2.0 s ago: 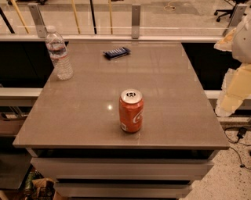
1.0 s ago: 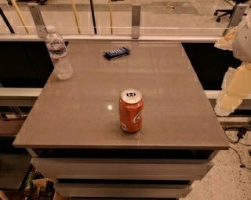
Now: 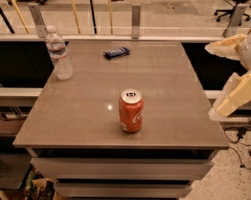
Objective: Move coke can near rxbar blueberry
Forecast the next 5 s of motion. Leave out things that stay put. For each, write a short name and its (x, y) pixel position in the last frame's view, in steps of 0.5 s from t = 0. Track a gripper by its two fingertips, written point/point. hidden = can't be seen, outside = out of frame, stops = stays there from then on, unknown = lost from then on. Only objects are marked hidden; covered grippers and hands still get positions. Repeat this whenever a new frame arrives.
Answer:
robot gripper: (206, 48)/(212, 116) (193, 54)/(199, 119) (177, 58)/(182, 120) (176, 60)/(179, 120) (170, 68)/(172, 124) (161, 76)/(161, 131) (151, 82)/(149, 137) (142, 85)/(140, 137) (133, 87)/(131, 130) (129, 96)/(127, 119) (128, 96)/(125, 118)

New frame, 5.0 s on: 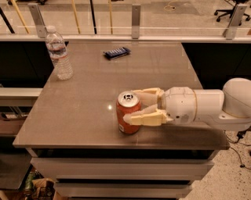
red coke can: (129, 112) (128, 113) (127, 111) (131, 97) (132, 79) (132, 58) (130, 42) (131, 39) (134, 39) (136, 40) (135, 43)
robot gripper: (128, 96)/(125, 118) (127, 96)/(124, 119) (126, 94)/(124, 116) (130, 81)/(126, 101) (131, 64)/(127, 81) (130, 44)/(125, 59) (127, 29)/(123, 41) (128, 27)/(123, 37) (131, 27)/(127, 37) (133, 29)/(129, 38) (132, 32)/(128, 41)

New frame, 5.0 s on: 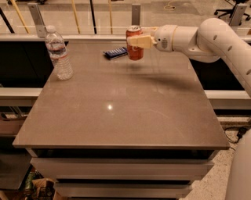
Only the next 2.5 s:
red coke can: (135, 43) (135, 49) (135, 51) stops
robot gripper: (132, 32)/(128, 41) (132, 38)/(128, 47) (132, 40)/(128, 49) (131, 40)/(127, 49) (130, 40)/(126, 49) (128, 38)/(124, 55)

